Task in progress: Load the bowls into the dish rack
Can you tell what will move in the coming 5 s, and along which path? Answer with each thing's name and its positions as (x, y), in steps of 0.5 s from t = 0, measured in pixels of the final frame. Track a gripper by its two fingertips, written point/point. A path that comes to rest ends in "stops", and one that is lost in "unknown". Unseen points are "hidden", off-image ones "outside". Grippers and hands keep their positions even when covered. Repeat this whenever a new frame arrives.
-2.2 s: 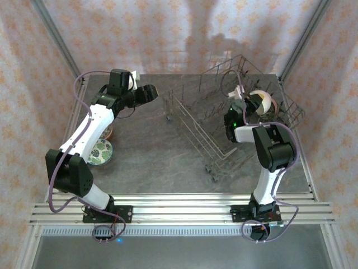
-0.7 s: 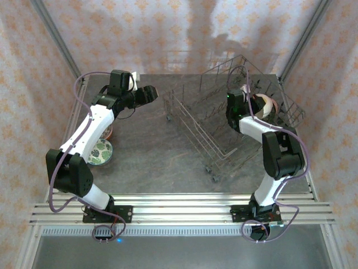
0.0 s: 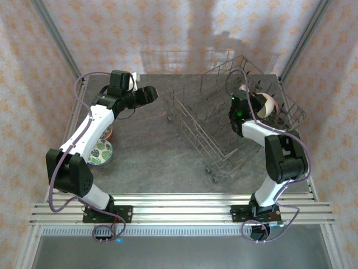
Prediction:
robot's left gripper: (145, 99)/(156, 94) (145, 102)/(156, 97) (146, 102)/(157, 97) (147, 102)/(158, 98) (150, 103)/(162, 99) (165, 98)/(177, 95) (174, 102)/(185, 97) (180, 101)/(184, 98) (179, 101)/(184, 97) (178, 98)/(184, 95) (176, 98)/(182, 96)
robot's right gripper: (266, 98)/(266, 98) (268, 99)/(268, 99) (270, 97)/(270, 97) (272, 98)/(272, 98) (272, 97)/(272, 97) (272, 97)/(272, 97) (272, 97)/(272, 97) (272, 96)/(272, 96) (273, 96)/(273, 96) (273, 95)/(273, 95) (270, 94)/(270, 94)

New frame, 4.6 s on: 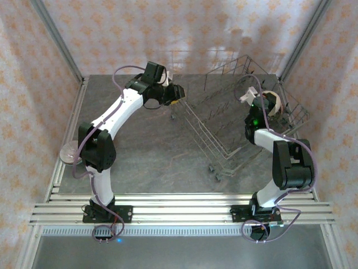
cream white bowl: (270, 103) (267, 103) (268, 102) (272, 104) (270, 104) (266, 104) (262, 105) (260, 106) (258, 108) (256, 111) (255, 112)
robot's right gripper: (273, 95)/(273, 95) (268, 94)/(268, 94) (269, 93)/(269, 93) (273, 94)/(273, 94) (271, 94)/(271, 94) (264, 91)/(264, 91) (260, 96)/(260, 96) (259, 97)/(259, 96) (257, 96)/(259, 93) (254, 102)/(255, 96) (251, 105)/(254, 98)

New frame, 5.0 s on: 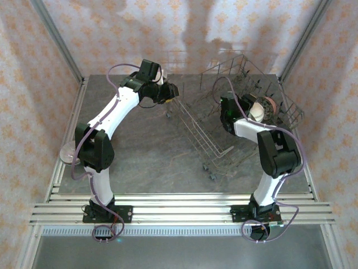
wire dish rack: (231, 115) (230, 115) (230, 114) (229, 114) (226, 111) (221, 108) stops
cream white bowl: (255, 112) (254, 110) (253, 110) (252, 111) (247, 112) (242, 112) stops
robot's left gripper: (173, 97)/(177, 95) (172, 97)/(176, 94) (172, 97)/(176, 94) (172, 96)/(176, 94) (169, 89)/(173, 86) (156, 84)/(165, 80) (123, 93)/(138, 88) (87, 153)/(99, 144) (85, 165)/(96, 154) (86, 166)/(96, 156) (88, 163)/(95, 157)
robot's right gripper: (251, 105)/(254, 98) (250, 103)/(257, 93) (251, 110)/(261, 99) (248, 111)/(261, 100) (246, 103)/(262, 95) (240, 94)/(260, 88) (233, 98)/(252, 93) (228, 100)/(246, 96) (226, 97)/(245, 93) (221, 86)/(240, 82) (218, 82)/(236, 77)

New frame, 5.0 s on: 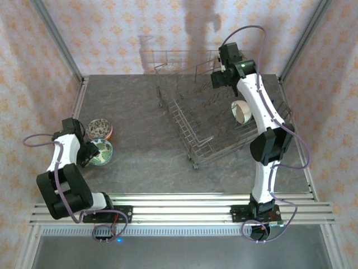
green leaf-patterned bowl: (98, 152) (109, 147) (118, 145) (121, 145) (121, 145) (122, 144) (123, 142) (132, 123) (144, 100) (155, 77) (165, 71)
robot's left gripper: (87, 163)/(95, 157) (99, 158)/(103, 156) (111, 157)/(120, 151) (102, 145)/(113, 140) (107, 147)/(114, 144) (109, 146)/(112, 145) (111, 145)/(111, 145) (109, 142)/(110, 141) (111, 119)/(111, 119) (137, 79)/(137, 79) (158, 73)/(158, 72)
robot's right gripper: (218, 82)/(236, 77) (217, 83)/(235, 78) (218, 90)/(235, 86) (216, 88)/(234, 84) (217, 89)/(235, 85) (217, 89)/(234, 85) (216, 88)/(234, 84) (215, 87)/(233, 83) (199, 74)/(215, 71) (183, 74)/(193, 73) (183, 75)/(190, 75)

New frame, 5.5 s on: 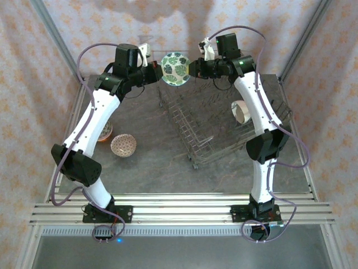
green leaf-patterned bowl: (175, 69) (184, 71) (210, 73) (238, 89) (241, 109) (240, 115) (238, 112) (235, 109) (234, 109) (233, 109) (232, 104)
robot's left gripper: (162, 71)/(162, 71) (163, 74)/(171, 72) (158, 74)/(170, 72) (159, 87)/(171, 85) (161, 88)/(173, 86) (161, 89)/(172, 87) (157, 94)/(169, 91) stops
robot's right gripper: (187, 72)/(188, 72) (193, 74)/(193, 74) (226, 73)/(226, 73) (251, 93)/(251, 93) (253, 105)/(253, 105) (249, 101)/(249, 101) (242, 104)/(242, 104) (241, 104)/(241, 104) (237, 108)/(237, 108) (234, 104)/(234, 104) (235, 103)/(235, 103)

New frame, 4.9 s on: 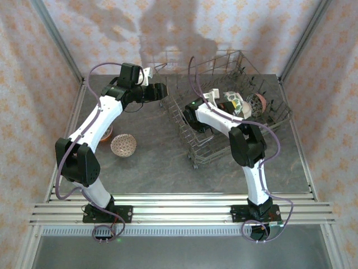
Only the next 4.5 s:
green leaf-patterned bowl: (232, 104) (232, 105) (232, 106) (233, 107) (233, 107) (235, 107) (237, 107) (238, 108) (239, 109) (239, 112)
robot's left gripper: (155, 95)/(166, 92) (156, 96)/(166, 93) (156, 97)/(166, 94) (156, 99)/(167, 97) (157, 100)/(168, 97) (159, 99)/(170, 97) (161, 98)/(173, 96) stops
robot's right gripper: (235, 103)/(235, 103) (235, 105)/(235, 105) (236, 106)/(236, 106) (236, 109)/(236, 109) (237, 108)/(237, 108) (240, 107)/(240, 107) (243, 108)/(243, 108) (243, 107)/(243, 107) (244, 107)/(244, 107) (243, 111)/(243, 111)

